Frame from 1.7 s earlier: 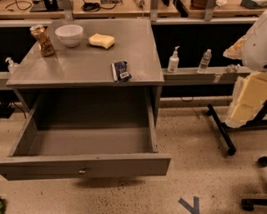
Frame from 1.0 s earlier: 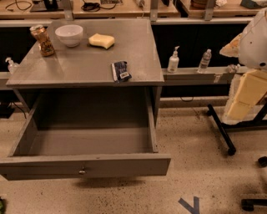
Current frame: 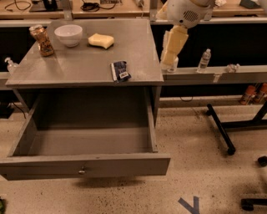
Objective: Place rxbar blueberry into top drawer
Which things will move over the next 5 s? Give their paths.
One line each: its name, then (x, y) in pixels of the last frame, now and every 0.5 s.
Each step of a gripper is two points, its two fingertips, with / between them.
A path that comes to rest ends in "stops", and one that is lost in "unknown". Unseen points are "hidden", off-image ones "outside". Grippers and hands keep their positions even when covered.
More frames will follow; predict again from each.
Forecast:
dark blue snack bar: (121, 71) (121, 71) (121, 71) (121, 71) (121, 71) (121, 71) (121, 72) (121, 73) (119, 76) (118, 79) (118, 80)
robot gripper: (164, 68)/(156, 16) (161, 70)/(154, 19) (152, 79)/(149, 31) (136, 85)/(133, 38) (125, 91)/(120, 47) (119, 98)/(114, 56) (117, 94)/(115, 61) (116, 88)/(116, 63) (115, 88)/(115, 69) (114, 87)/(114, 75) (115, 88)/(115, 76)

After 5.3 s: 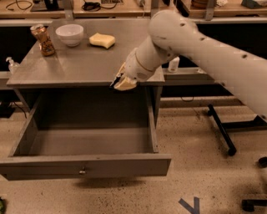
dark blue snack bar: (119, 81) (127, 69) (128, 68) (120, 73) (113, 79) (106, 89) (105, 93) (99, 105) (97, 111) (97, 115) (98, 120)
robot gripper: (115, 88)/(116, 77) (123, 76)/(124, 65) (124, 74)/(125, 62) (116, 79)/(117, 69) (108, 84)/(108, 76) (102, 94)/(101, 87) (100, 98)/(100, 91) (95, 109)/(95, 103) (92, 115)/(94, 108) (93, 118)/(94, 112) (95, 122)/(96, 117)

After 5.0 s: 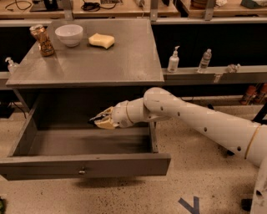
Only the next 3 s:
dark blue snack bar: (98, 120) (100, 122) (99, 123) (100, 125) (100, 128) (103, 129) (103, 129)
robot gripper: (95, 122)/(96, 117) (97, 125)/(98, 119) (97, 125)/(98, 119) (96, 128)/(98, 118) (93, 136)/(99, 115) (96, 146)/(105, 107) (98, 147)/(106, 107)

